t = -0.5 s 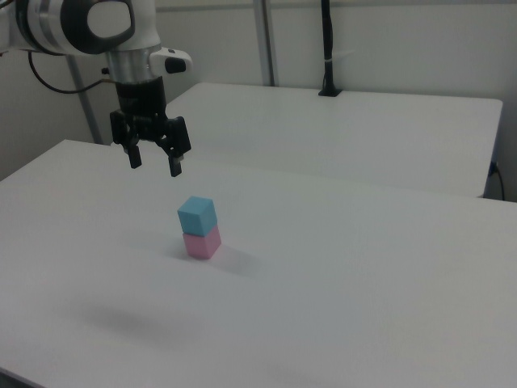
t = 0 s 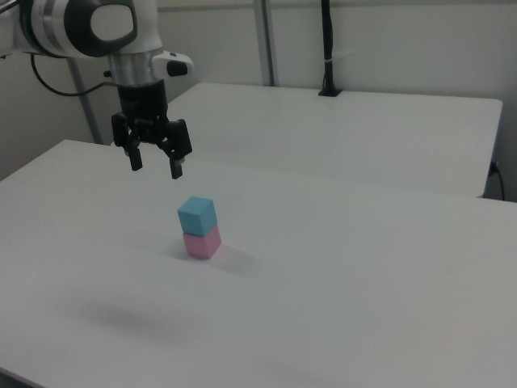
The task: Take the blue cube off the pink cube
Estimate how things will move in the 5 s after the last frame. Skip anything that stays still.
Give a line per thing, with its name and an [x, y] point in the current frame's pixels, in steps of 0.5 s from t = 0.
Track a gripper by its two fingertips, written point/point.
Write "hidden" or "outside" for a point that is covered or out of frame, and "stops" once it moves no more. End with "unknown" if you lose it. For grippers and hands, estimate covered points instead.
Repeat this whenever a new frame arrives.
blue cube: [197, 216] [197, 216] [197, 216] [196, 211] [195, 202] [167, 207] [139, 213] [113, 217] [120, 213] [127, 210] [131, 208]
gripper: [177, 177]/[140, 170] [191, 178]/[155, 171] [207, 204]/[174, 199] [207, 213]/[179, 209] [205, 200]/[186, 198] [193, 190]/[173, 187] [136, 194]/[118, 191] [119, 215]/[104, 213] [121, 213]/[106, 210] [134, 206]/[120, 201] [146, 206]/[121, 200]

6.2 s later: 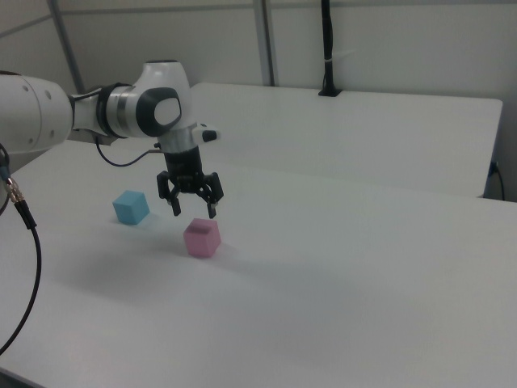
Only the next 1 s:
gripper: [212, 217]/[180, 215] [199, 194]/[165, 192] [193, 158]/[156, 150]

